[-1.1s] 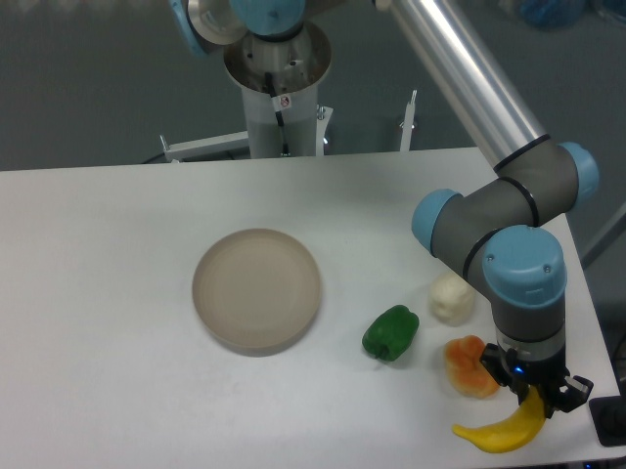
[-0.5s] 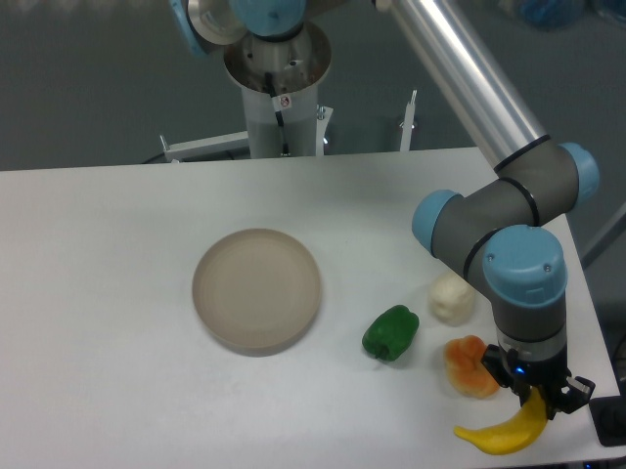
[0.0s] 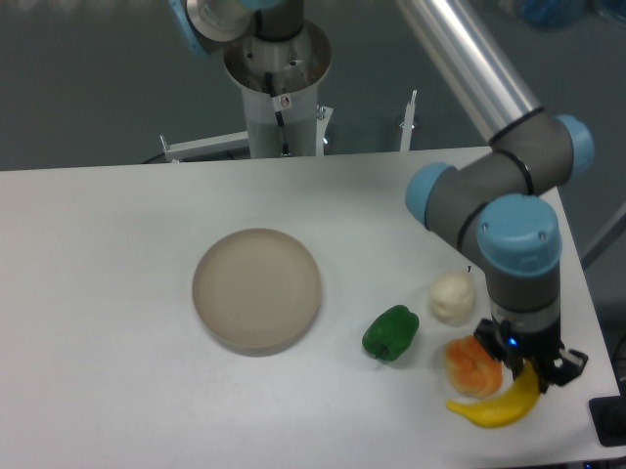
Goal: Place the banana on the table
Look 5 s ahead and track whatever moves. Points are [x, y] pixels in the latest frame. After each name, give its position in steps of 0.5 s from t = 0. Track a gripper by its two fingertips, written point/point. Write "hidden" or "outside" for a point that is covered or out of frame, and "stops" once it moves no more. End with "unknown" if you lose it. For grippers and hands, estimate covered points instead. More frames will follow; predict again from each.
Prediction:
yellow banana: [511, 394] [487, 312] [444, 248] [399, 220] [386, 223] [388, 236] [391, 239] [392, 240] [396, 242] stops
gripper: [544, 388]/[524, 380] [519, 309]/[501, 301] [468, 251]/[454, 242] [413, 221]/[401, 212] [406, 220]/[392, 213] [408, 237]/[395, 230] [413, 240]/[400, 232] [412, 242]/[399, 233] [419, 244]/[399, 232] [455, 255]/[412, 231] [508, 273]/[457, 251]

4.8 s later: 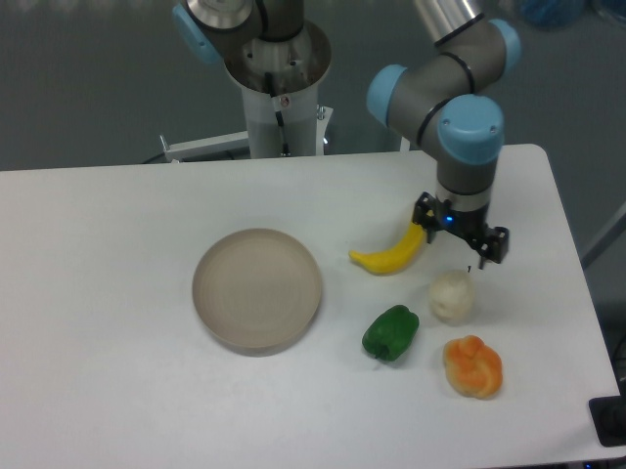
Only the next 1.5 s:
gripper: [482, 262]/[434, 239] [537, 289]/[482, 267] [566, 311]/[508, 288] [574, 323]/[514, 300]

